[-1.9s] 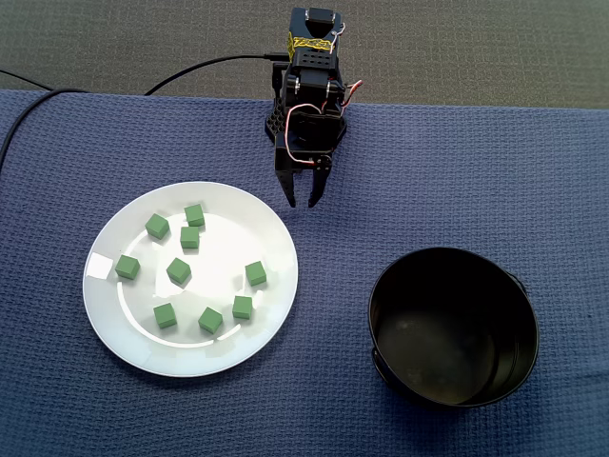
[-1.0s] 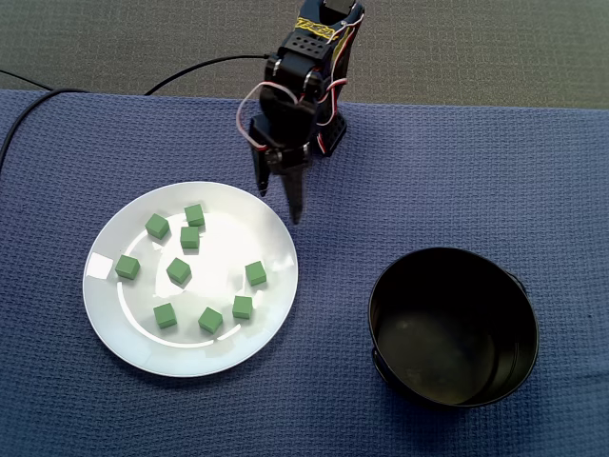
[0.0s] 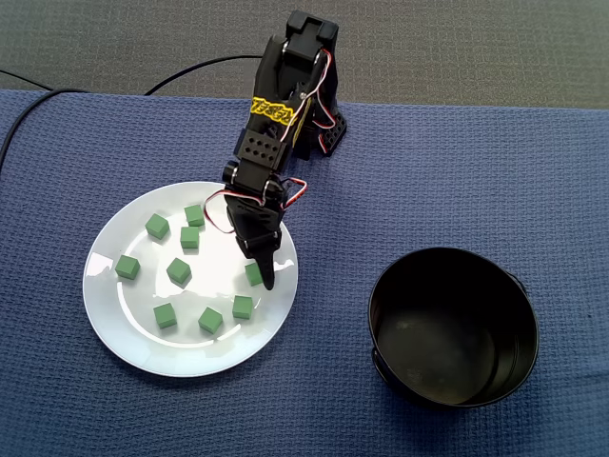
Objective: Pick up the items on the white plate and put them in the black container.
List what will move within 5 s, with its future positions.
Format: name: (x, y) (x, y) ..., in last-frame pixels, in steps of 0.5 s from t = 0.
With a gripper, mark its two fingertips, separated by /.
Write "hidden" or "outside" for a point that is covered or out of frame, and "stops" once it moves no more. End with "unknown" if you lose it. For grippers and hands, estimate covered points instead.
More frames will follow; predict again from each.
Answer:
green cube: (255, 273) (255, 274) (251, 268) (261, 246) (424, 260) (430, 293) (435, 316) (439, 327) (444, 337) (446, 344) (446, 344)
gripper: (252, 245)/(259, 277) (249, 254)/(254, 275) (247, 258)/(248, 261) (248, 245)/(249, 247) (409, 263)/(412, 263) (416, 308)/(419, 309) (423, 314)/(443, 318) (328, 269)/(345, 284) (251, 267)/(240, 294) (251, 283)/(238, 311) (250, 284)/(241, 306)

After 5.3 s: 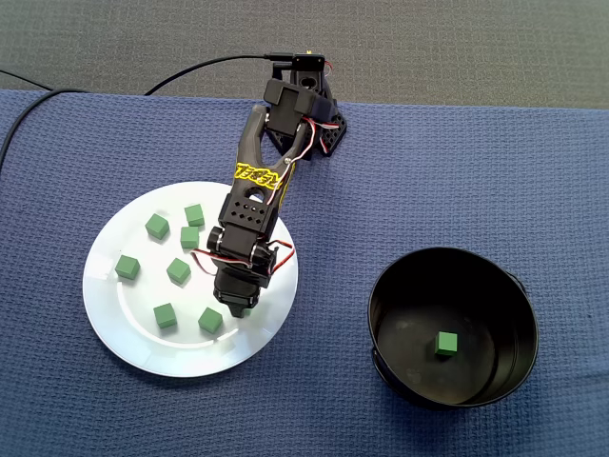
green cube: (242, 307) (240, 302) (341, 270) (426, 285) (449, 320) (453, 322) (457, 310) stops
gripper: (249, 287)/(245, 299) (248, 289)/(247, 292) (295, 262)/(296, 264) (440, 277)/(443, 277) (437, 315)/(440, 316) (423, 312)/(444, 325) (288, 267)/(291, 285) (233, 276)/(213, 299) (221, 294)/(201, 317) (220, 301)/(203, 323) (219, 302)/(215, 307)

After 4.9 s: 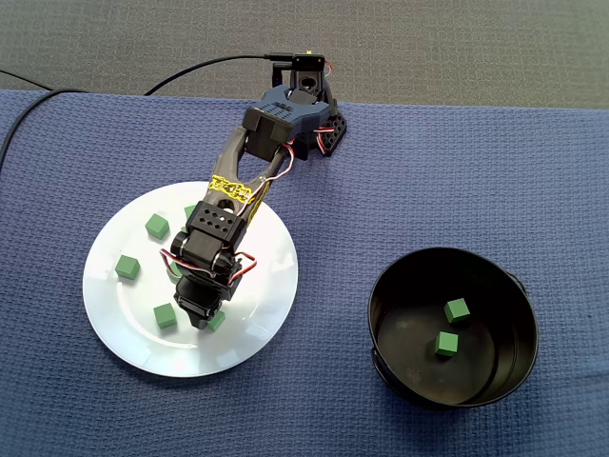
green cube: (213, 319) (217, 315) (287, 303) (373, 289) (441, 284) (438, 310) (431, 328) stops
gripper: (220, 302)/(213, 310) (219, 302)/(218, 304) (242, 271)/(241, 273) (434, 246)/(436, 247) (427, 290)/(429, 292) (426, 307)/(442, 317) (383, 253)/(403, 271) (265, 175)/(276, 194) (241, 175)/(250, 192) (219, 185)/(226, 203) (192, 187)/(198, 206)

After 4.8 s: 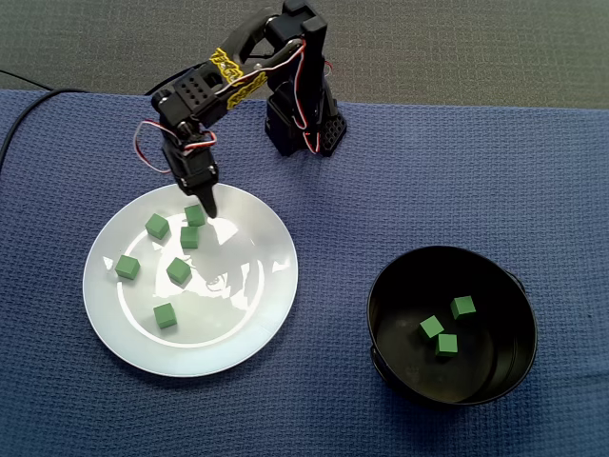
green cube: (194, 215) (194, 215) (194, 215) (190, 216) (175, 209) (208, 212) (376, 228) (453, 302) (448, 311) (445, 317) (445, 317)
gripper: (202, 186)/(208, 204) (188, 192)/(194, 212) (185, 203)/(192, 222) (189, 207)/(193, 220) (188, 206)/(188, 209) (176, 211)/(177, 213) (384, 222)/(387, 222) (447, 308)/(450, 309) (434, 320)/(437, 322) (424, 297)/(453, 309) (212, 216)/(195, 238)

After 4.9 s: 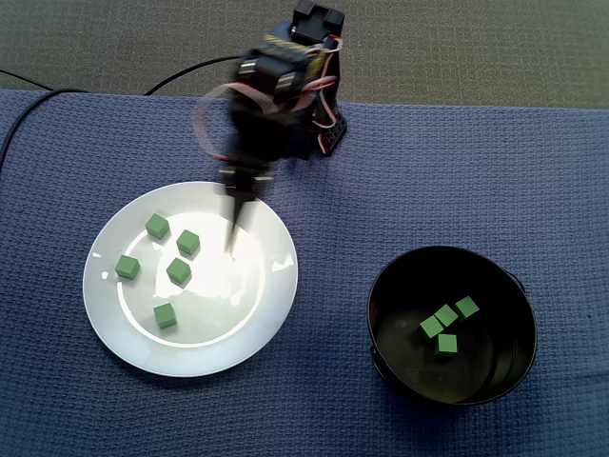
green cube: (188, 242) (188, 242) (188, 242) (188, 242) (190, 241) (191, 239) (195, 234) (251, 237) (434, 282) (478, 328) (482, 353)
gripper: (238, 227)/(231, 250) (207, 208)/(186, 231) (196, 204)/(176, 227) (197, 215)/(178, 240) (202, 223)/(187, 245) (202, 226)/(197, 234) (198, 226)/(196, 229) (226, 227)/(225, 229) (449, 287)/(452, 288) (461, 312)/(465, 313) (452, 254)/(492, 266)

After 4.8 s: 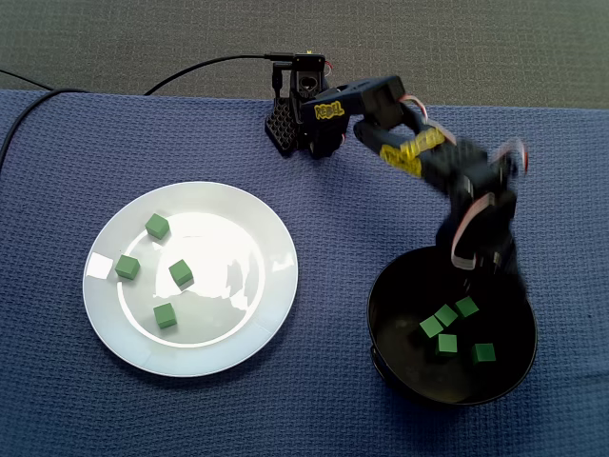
green cube: (181, 272) (181, 272) (181, 272) (181, 272) (181, 272) (181, 273) (168, 268) (203, 255) (431, 245) (461, 297) (459, 323)
gripper: (463, 295)/(493, 309) (283, 212)/(309, 233) (178, 234)/(182, 267) (185, 252)/(194, 284) (175, 254)/(186, 285) (177, 260)/(185, 282) (174, 262)/(175, 264) (157, 255)/(157, 257) (430, 238)/(433, 238) (453, 304)/(456, 305) (445, 309)/(461, 313)

